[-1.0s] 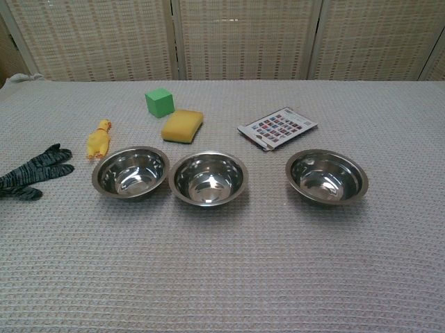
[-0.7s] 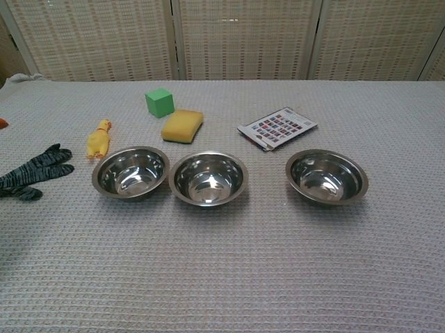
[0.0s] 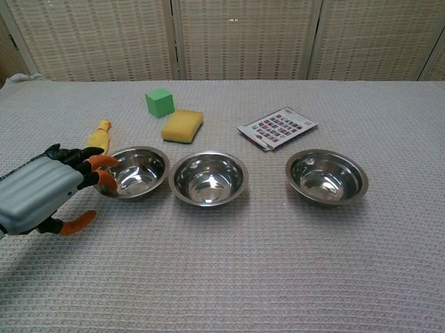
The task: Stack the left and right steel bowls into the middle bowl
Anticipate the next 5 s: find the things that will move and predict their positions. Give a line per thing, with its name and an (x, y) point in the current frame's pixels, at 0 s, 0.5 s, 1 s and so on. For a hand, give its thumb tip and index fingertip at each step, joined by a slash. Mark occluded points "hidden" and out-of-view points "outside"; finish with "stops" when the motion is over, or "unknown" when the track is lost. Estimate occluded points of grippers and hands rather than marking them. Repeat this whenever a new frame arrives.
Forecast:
steel bowl: (131, 173) (131, 157) (185, 137) (230, 164) (217, 175) (207, 177) stops
steel bowl: (327, 178) (327, 178) (327, 178) (327, 178) (327, 178) (327, 178) (327, 178) (317, 153) (253, 142) (208, 162) (207, 175)
left robot hand: (94, 213)/(115, 187) (114, 187)/(117, 181) (171, 173)/(172, 165) (203, 187)/(221, 166) (189, 181)/(213, 155) (112, 193)/(139, 150) (38, 185)/(66, 134) (14, 176)/(41, 125) (4, 166)/(29, 117) (0, 164)/(23, 114) outside
right robot hand: outside outside outside outside outside (444, 212)/(426, 139) (375, 208)/(363, 186) (335, 178)/(333, 171) (270, 164)/(268, 157) (279, 173)/(266, 135) (361, 171)/(331, 89)

